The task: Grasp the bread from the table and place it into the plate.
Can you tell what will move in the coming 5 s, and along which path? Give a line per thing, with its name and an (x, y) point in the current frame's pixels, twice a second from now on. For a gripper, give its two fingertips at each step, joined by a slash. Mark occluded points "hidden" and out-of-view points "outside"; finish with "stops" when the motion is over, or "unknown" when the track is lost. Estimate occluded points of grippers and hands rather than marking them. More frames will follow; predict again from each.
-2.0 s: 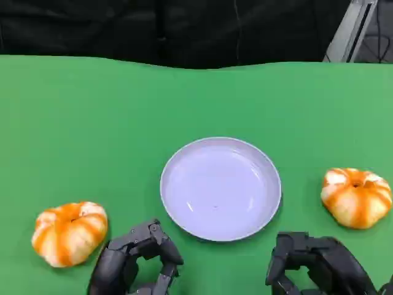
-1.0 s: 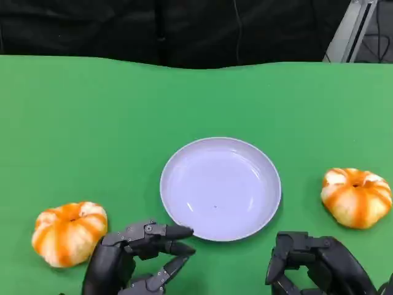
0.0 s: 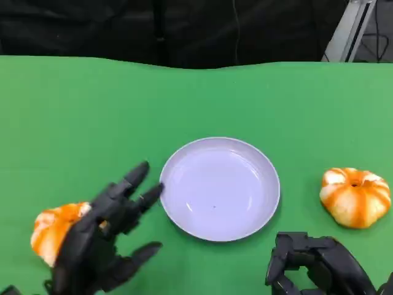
orange striped bread roll: (70, 234) (70, 234) (70, 234) (70, 234) (70, 234) (70, 234) (70, 234) (68, 231) (60, 222) stops
left gripper: (161, 245)/(147, 162) (136, 241)/(121, 159) (110, 237)/(94, 157) (89, 237)/(75, 158) (79, 242)/(63, 167) (93, 257)/(84, 189) (98, 265)/(94, 201) (93, 261)/(89, 202) (66, 241)/(66, 199) (67, 240)/(68, 198) (69, 240)/(72, 200)

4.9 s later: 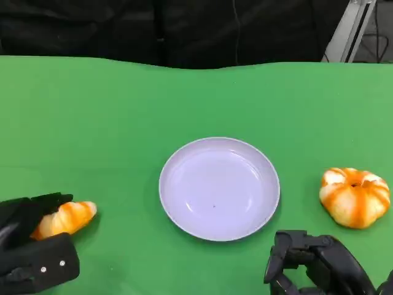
orange striped bread roll: (62, 223) (62, 223) (61, 218) (67, 213) (96, 196) (139, 185) (180, 181) (205, 177) (211, 177) (208, 178) (216, 184)
left gripper: (69, 240)/(72, 200) (69, 240)/(72, 200) (69, 235)/(66, 198) (74, 233)/(71, 195) (103, 220)/(101, 177) (144, 211)/(145, 166) (183, 208)/(186, 162) (206, 203)/(213, 158) (211, 202)/(220, 160) (207, 200)/(217, 160) (215, 203)/(230, 165)
right gripper: (273, 277)/(266, 283) (273, 277)/(266, 283) (273, 277)/(266, 283) (273, 277)/(266, 284) (272, 278)/(265, 284) (271, 280)/(263, 287) (267, 278)/(259, 284) (266, 278)/(258, 283) (265, 278)/(257, 285) (263, 280)/(255, 286) (264, 281)/(255, 288)

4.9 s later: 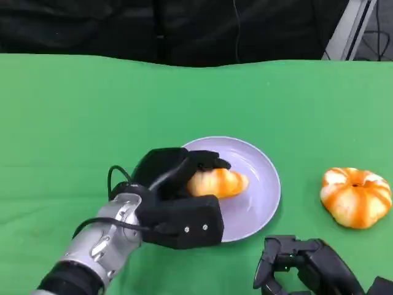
orange striped bread roll: (216, 184) (217, 183) (221, 185) (225, 189) (224, 215) (224, 221) stops
left gripper: (215, 203)/(230, 166) (216, 202)/(231, 162) (226, 202)/(235, 155) (228, 199)/(236, 153) (225, 185)/(236, 140) (215, 178)/(229, 130) (174, 177)/(195, 125) (150, 204)/(172, 149) (140, 237)/(158, 179) (159, 248)/(161, 188) (166, 249)/(167, 194)

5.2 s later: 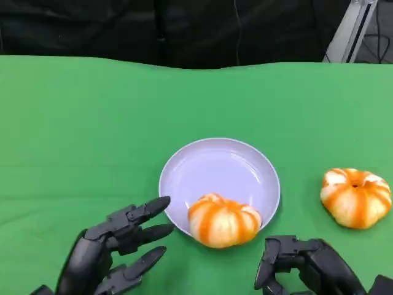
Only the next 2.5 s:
left gripper: (166, 248)/(170, 199) (166, 250)/(177, 215) (156, 254)/(181, 255) (156, 257)/(179, 261) (159, 260)/(179, 268) (166, 263)/(185, 272)

